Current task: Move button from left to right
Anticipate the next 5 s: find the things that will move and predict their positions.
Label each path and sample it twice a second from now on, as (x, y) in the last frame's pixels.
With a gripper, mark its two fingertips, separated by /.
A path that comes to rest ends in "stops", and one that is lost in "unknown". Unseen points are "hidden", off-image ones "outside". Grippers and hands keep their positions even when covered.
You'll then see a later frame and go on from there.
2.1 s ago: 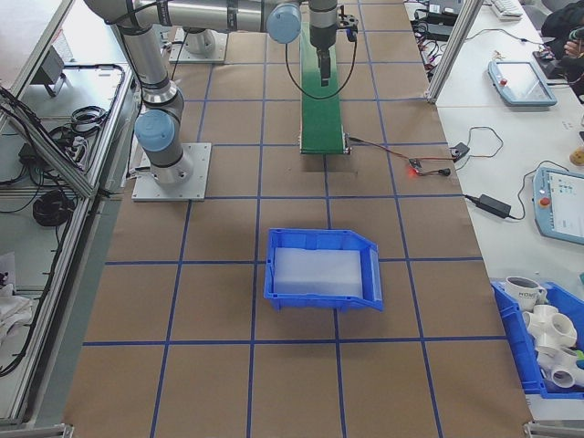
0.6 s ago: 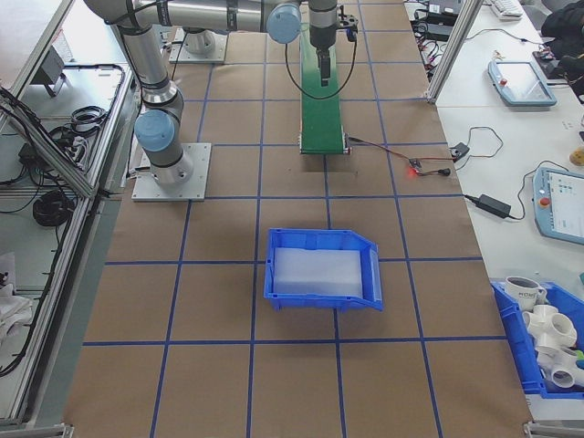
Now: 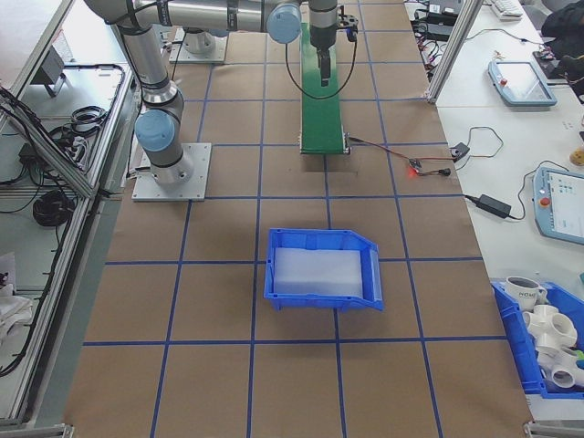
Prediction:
robot's left gripper: outside outside outside (321, 17)/(324, 17) (323, 24)/(327, 24) (325, 28)/(331, 29) (324, 30)/(331, 31) (320, 31)/(333, 32) (318, 31)/(335, 33) (316, 27)/(336, 30) (318, 14)/(336, 21)

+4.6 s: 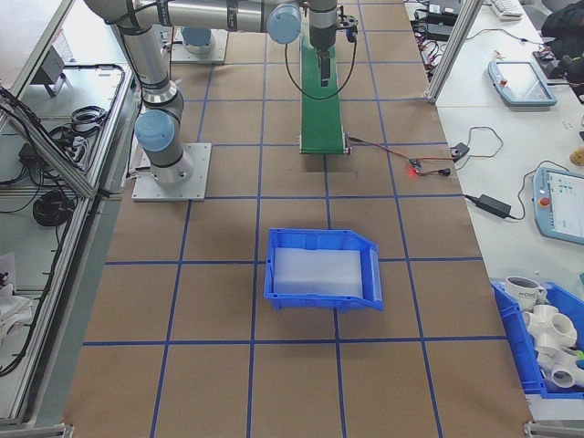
green push button: hidden hidden hidden hidden hidden hidden hidden (321, 101) (321, 108) (322, 115) (324, 132)
robot's left gripper: (316, 24)/(336, 28) (319, 12)/(336, 20) outside outside outside stops
robot's right gripper: (321, 71)/(323, 88) (323, 78)/(325, 94) (325, 106)/(327, 122) (326, 109)/(328, 127) (327, 105)/(327, 128) (327, 105)/(325, 128) (329, 97)/(326, 120) (327, 91)/(323, 112) (323, 104)/(321, 116) (321, 123)/(321, 124) (331, 125)/(331, 125)

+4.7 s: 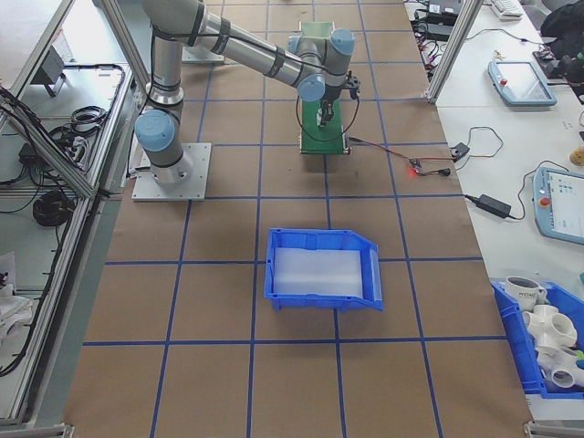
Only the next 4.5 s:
green push button: (322, 119) (326, 144) (329, 170) (330, 201) (325, 244) (324, 259) stops
robot's right gripper: (322, 124)/(322, 125) (337, 128)/(338, 128) (340, 157)/(340, 158) (326, 233)/(329, 234) (315, 268)/(331, 274) (306, 268)/(335, 279) (307, 262)/(337, 273) (305, 200)/(331, 218) (307, 133)/(324, 154) (314, 87)/(323, 105)

